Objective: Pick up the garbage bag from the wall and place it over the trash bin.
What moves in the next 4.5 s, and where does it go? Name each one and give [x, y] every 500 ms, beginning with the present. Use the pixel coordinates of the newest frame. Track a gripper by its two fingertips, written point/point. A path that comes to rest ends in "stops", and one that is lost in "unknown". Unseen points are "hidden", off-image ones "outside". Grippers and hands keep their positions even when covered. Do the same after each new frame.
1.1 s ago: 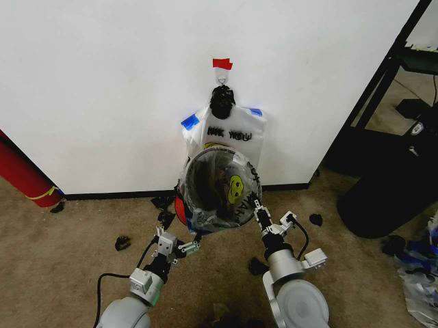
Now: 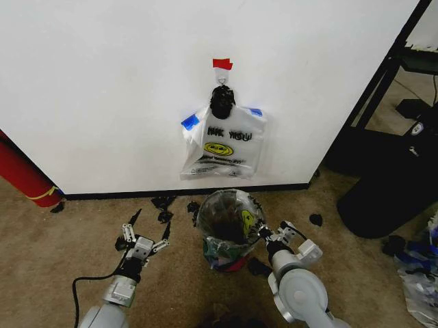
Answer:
small round trash bin: [230, 231] [226, 241] stops
clear plastic bag with yellow smiley: [231, 226] [226, 237] [226, 239] [225, 239] [227, 238] stops
robot's left gripper: [140, 211]/[167, 222] [148, 212]/[175, 224] [151, 214]/[178, 226] [151, 213]/[178, 226] [152, 214]/[179, 226] [168, 206]/[196, 219] [188, 220]/[215, 237] [147, 190]/[181, 196] [130, 182]/[164, 182] [126, 181]/[159, 180]
robot's right gripper: [260, 221]/[260, 221] [254, 232]/[254, 231] [253, 234]/[252, 234] [258, 234]/[253, 232] [267, 239]/[251, 232] [270, 239]/[249, 231] [273, 231]/[253, 221] [294, 188]/[263, 197] [341, 185]/[302, 188] [347, 191]/[310, 191]

